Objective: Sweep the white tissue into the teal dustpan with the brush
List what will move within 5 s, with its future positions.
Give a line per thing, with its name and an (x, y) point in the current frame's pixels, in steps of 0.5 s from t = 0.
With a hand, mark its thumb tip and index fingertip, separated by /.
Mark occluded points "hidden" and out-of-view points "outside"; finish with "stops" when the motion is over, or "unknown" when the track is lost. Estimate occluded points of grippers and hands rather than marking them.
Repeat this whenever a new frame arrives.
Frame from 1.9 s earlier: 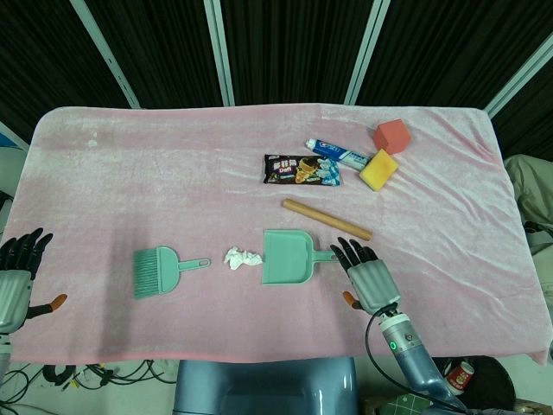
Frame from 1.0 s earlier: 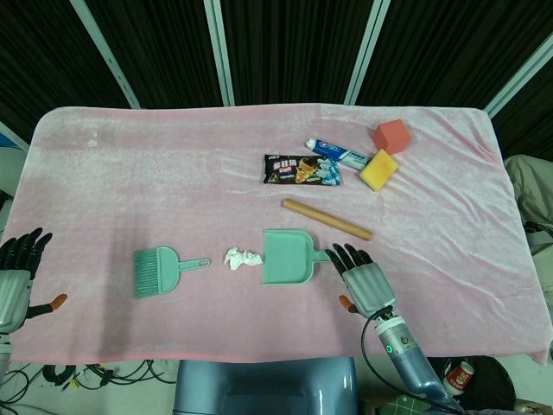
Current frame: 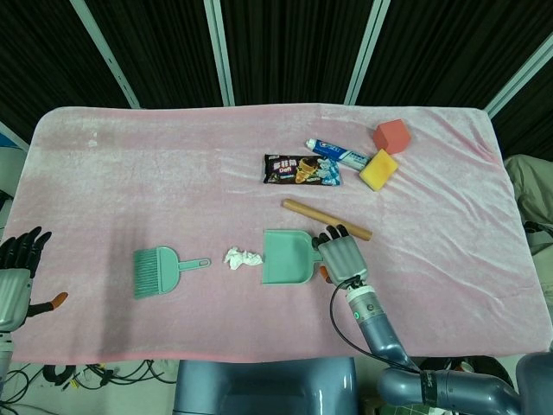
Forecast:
left robot hand: (67, 293)/(51, 233) (67, 293)/(51, 232) (68, 293)/(53, 232) (69, 293)/(53, 232) (72, 292)/(57, 232) (89, 288)/(80, 227) (128, 272)/(126, 232) (166, 266)/(166, 241) (191, 270)/(191, 250) (197, 273)/(196, 256) (198, 272)/(194, 259)
right robot hand: (321, 267)/(314, 246) (324, 265)/(317, 244) (329, 263)/(323, 243) (330, 264)/(324, 246) (331, 266)/(323, 247) (332, 266)/(324, 247) (332, 265)/(325, 247) (335, 264)/(327, 245) (337, 262)/(331, 244) stops

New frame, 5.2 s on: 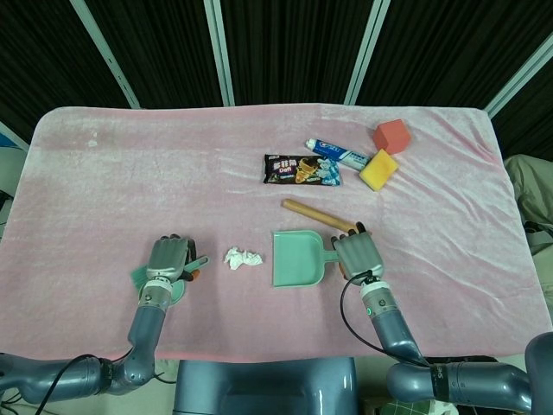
teal brush: (166, 279) (186, 273) (215, 259) (229, 249) (241, 247) (250, 249) (257, 252) (247, 241) (245, 252) (275, 247) (281, 243)
teal dustpan: (305, 258) (305, 253) (306, 247) (311, 244) (315, 243) (316, 251) (316, 253) (316, 253) (315, 255) (312, 258) (309, 261)
crumpled white tissue: (243, 259) (243, 259) (243, 259) (243, 259) (243, 259) (244, 259) (246, 259) (246, 259) (246, 260) (274, 260) (293, 260)
left robot hand: (199, 271)/(194, 260) (218, 263)/(213, 252) (244, 250)/(240, 239) (256, 245)/(254, 233) (268, 246)/(265, 233) (276, 247)/(273, 235) (283, 249)/(280, 237) (271, 236)/(268, 224) (270, 247)/(268, 235) (300, 241)/(297, 229) (304, 238)/(301, 226)
right robot hand: (340, 263)/(334, 245) (341, 260)/(334, 241) (343, 253)/(336, 234) (348, 250)/(341, 232) (352, 249)/(345, 231) (351, 257)/(344, 238) (351, 259)/(344, 239) (351, 260)/(345, 241) (350, 262)/(344, 243) (347, 263)/(341, 244) (344, 267)/(338, 248)

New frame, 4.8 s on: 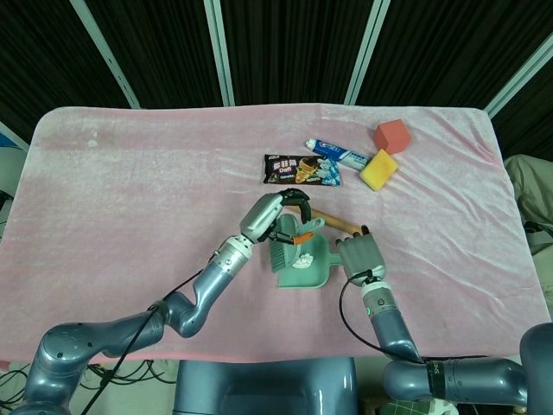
teal brush: (290, 239) (264, 251) (281, 251) (290, 244) (285, 236) (248, 234) (206, 253) (183, 264) stops
teal dustpan: (309, 260) (307, 263) (307, 266) (305, 268) (303, 271) (302, 273) (302, 273) (302, 274) (302, 275) (306, 277) (308, 277)
crumpled white tissue: (294, 259) (291, 260) (293, 264) (295, 267) (295, 269) (294, 270) (293, 270) (293, 271) (294, 271) (298, 272) (298, 272)
left robot hand: (313, 234)/(308, 222) (288, 245)/(285, 233) (306, 247)/(303, 235) (314, 240)/(311, 228) (307, 231)/(303, 219) (272, 229)/(268, 217) (234, 246)/(231, 235) (212, 259)/(212, 247) (208, 262)/(216, 237) (203, 252)/(213, 219) (198, 258)/(207, 221)
right robot hand: (345, 265)/(339, 246) (342, 269)/(335, 250) (342, 272)/(335, 253) (341, 274)/(334, 255) (339, 276)/(333, 257) (339, 278)/(332, 259) (338, 279)/(331, 260) (338, 280)/(331, 261) (339, 281)/(332, 262) (341, 282)/(334, 260) (346, 282)/(334, 249)

